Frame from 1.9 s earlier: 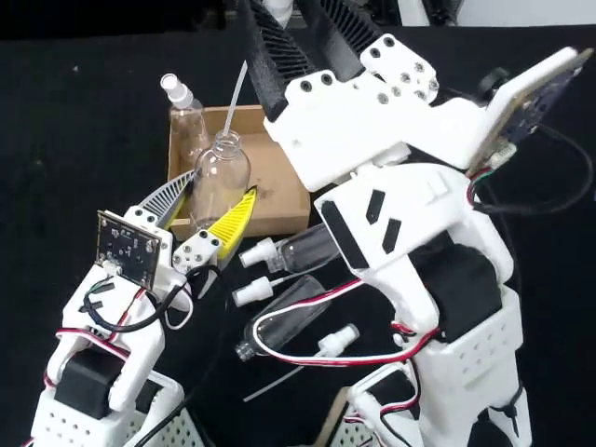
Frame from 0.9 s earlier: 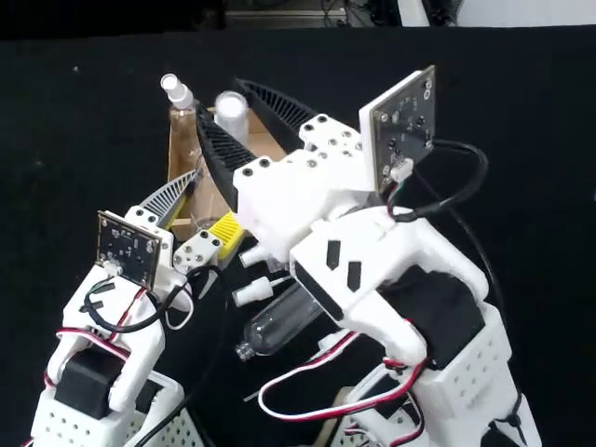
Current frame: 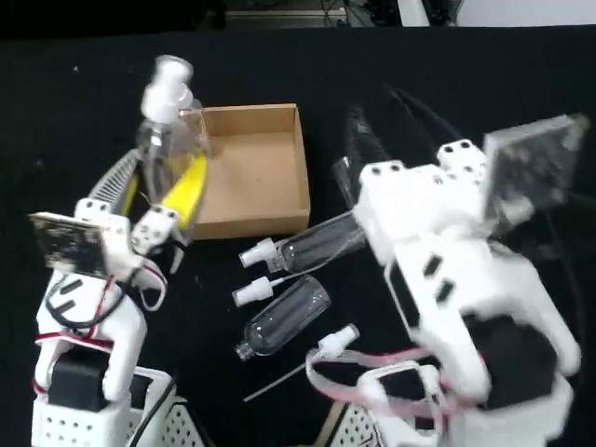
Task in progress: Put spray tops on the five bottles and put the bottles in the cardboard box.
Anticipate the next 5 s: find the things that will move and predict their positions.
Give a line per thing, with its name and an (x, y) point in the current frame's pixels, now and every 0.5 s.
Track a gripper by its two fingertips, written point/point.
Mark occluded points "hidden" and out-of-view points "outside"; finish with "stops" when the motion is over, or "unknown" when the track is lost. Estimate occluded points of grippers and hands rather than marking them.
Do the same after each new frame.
clear plastic bottle: (169, 158) (160, 154) (62, 154) hidden hidden hidden hidden hidden hidden hidden hidden
white spray top with tube: (166, 107) (144, 103) (43, 109) hidden hidden hidden hidden hidden hidden hidden hidden
left gripper: (139, 149)/(204, 152) (136, 141)/(190, 136) (39, 137)/(90, 131) (0, 174)/(20, 158) (0, 234)/(0, 205) (0, 256)/(0, 222) (0, 257)/(0, 222) (0, 258)/(0, 217) (0, 255)/(0, 215) (0, 249)/(0, 210) (0, 243)/(0, 205)
right gripper: (354, 107)/(388, 88) (369, 177)/(387, 174) (370, 191)/(387, 189) (371, 197)/(387, 195) stops

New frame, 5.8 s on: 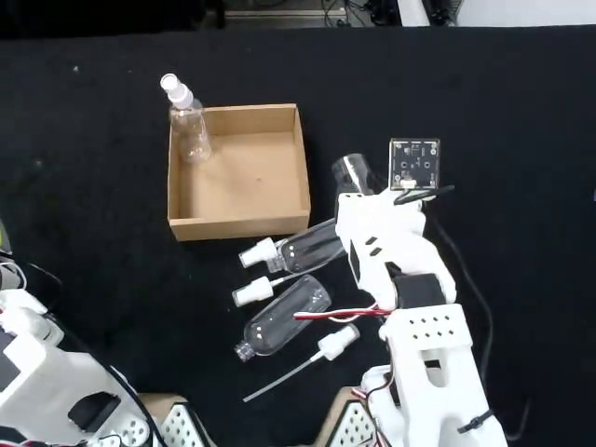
clear plastic bottle: hidden hidden hidden hidden hidden (50, 177) (169, 166) (191, 163) (197, 165) stops
white spray top with tube: hidden hidden hidden hidden hidden (35, 147) (160, 133) (187, 132) (194, 133) stops
left gripper: (0, 233)/(0, 196) (0, 233)/(0, 196) (0, 232)/(0, 196) (0, 232)/(0, 198) (0, 215)/(7, 188) (27, 144)/(66, 133) (144, 130)/(195, 125) (171, 125)/(216, 125) (179, 132)/(222, 131) stops

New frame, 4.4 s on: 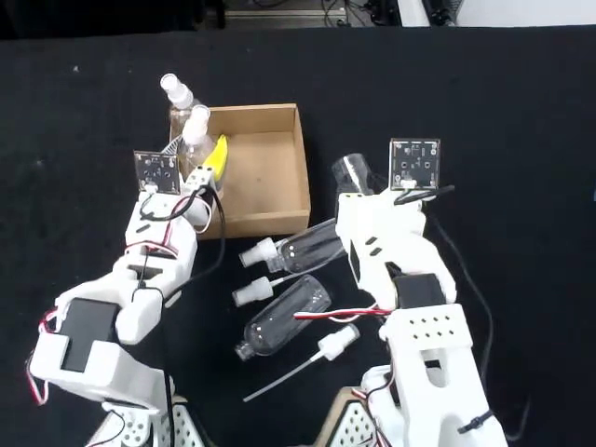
left gripper: (182, 135)/(224, 135) (180, 132)/(222, 131) (184, 136)/(224, 137) (184, 136)/(227, 138) (185, 136)/(232, 139) (184, 135)/(237, 139) (171, 145)/(231, 150) (118, 192)/(164, 200) (81, 236)/(108, 234) (81, 241)/(107, 233) (82, 240)/(108, 232)
right gripper: (370, 200)/(386, 198) (370, 200)/(386, 198) (370, 200)/(386, 198) (370, 200)/(386, 198) (370, 200)/(386, 198) (370, 200)/(386, 198) (370, 200)/(386, 198) (309, 196)/(325, 191) (234, 193)/(246, 187) (220, 194)/(231, 188) (214, 189)/(225, 183)

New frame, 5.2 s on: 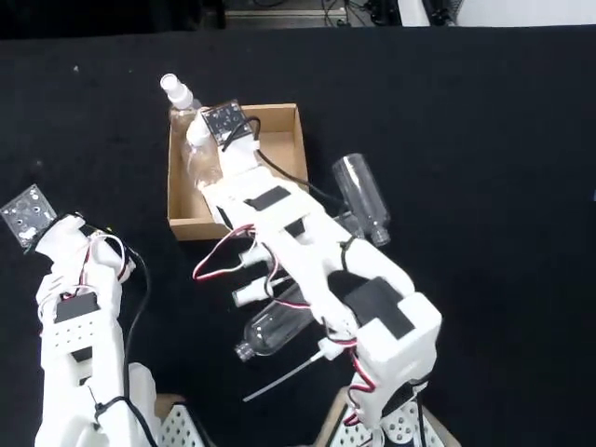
clear plastic bottle: (203, 168) (197, 156) (197, 159) (197, 159) (197, 159) (193, 160) stops
white spray top with tube: (200, 138) (194, 123) (192, 129) (192, 129) (192, 129) (189, 129) (186, 131) stops
right gripper: (211, 186)/(223, 181) (200, 171)/(211, 166) (206, 182)/(217, 177) (206, 177)/(217, 172) (221, 159)/(232, 155) (210, 164)/(221, 159) (220, 165)/(231, 161) (282, 168)/(294, 163) (294, 182)/(306, 178) (300, 192)/(313, 189) (300, 195)/(313, 190)

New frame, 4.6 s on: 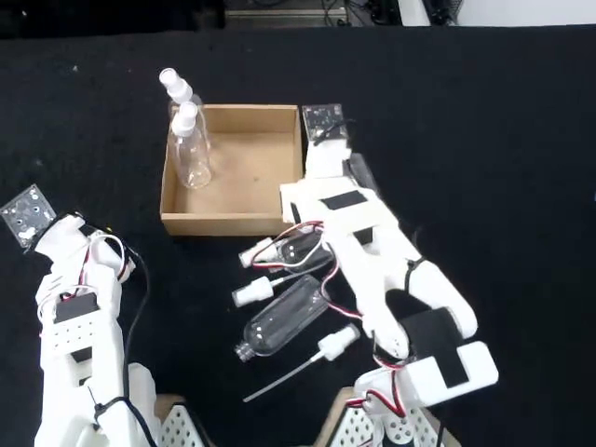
clear plastic bottle: (192, 160) (190, 161) (198, 167) (200, 169) (200, 173) stops
white spray top with tube: (186, 131) (184, 131) (194, 138) (197, 141) (197, 147) stops
clear bottle with white spray top: (185, 115) (185, 115) (192, 122) (194, 125) (194, 129) stops
cardboard box: (234, 170) (232, 171) (241, 176) (243, 178) (244, 181) stops
clear plastic bottle: (318, 245) (318, 245) (319, 251) (319, 255) (320, 259) stops
white spray top with tube: (283, 241) (283, 241) (285, 246) (286, 249) (286, 252) stops
right gripper: (302, 195)/(315, 191) (299, 195)/(313, 190) (305, 197)/(319, 192) (307, 198)/(319, 193) (307, 202)/(319, 196) (310, 200)/(321, 195) (322, 193)/(333, 186) (358, 226)/(366, 215) (365, 253)/(371, 239) (332, 264)/(339, 250) (320, 262)/(327, 247)

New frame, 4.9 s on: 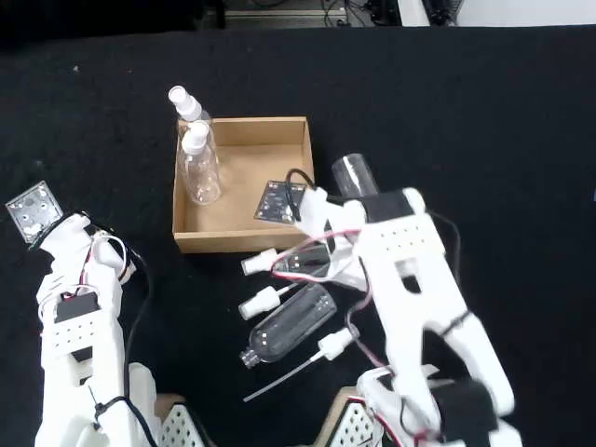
clear plastic bottle: (290, 324) (291, 326) (292, 327) (292, 327) (292, 327) (292, 327) (292, 327) (292, 327) (290, 326) (270, 300) (214, 260)
left gripper: (84, 239)/(111, 233) (84, 239)/(111, 233) (84, 239)/(111, 233) (82, 238)/(111, 232) (76, 232)/(115, 229) (157, 260)/(190, 276) (261, 296)/(282, 336) (279, 305)/(312, 350) (281, 310)/(311, 349) (266, 282)/(296, 315) (209, 242)/(247, 263)
right gripper: (321, 261)/(328, 246) (317, 265)/(324, 249) (315, 262)/(322, 246) (332, 249)/(340, 234) (420, 234)/(431, 222) (487, 241)/(499, 231) (548, 253)/(561, 246) (561, 259)/(574, 251) (561, 259)/(574, 251) (561, 259)/(574, 251) (546, 251)/(559, 243)

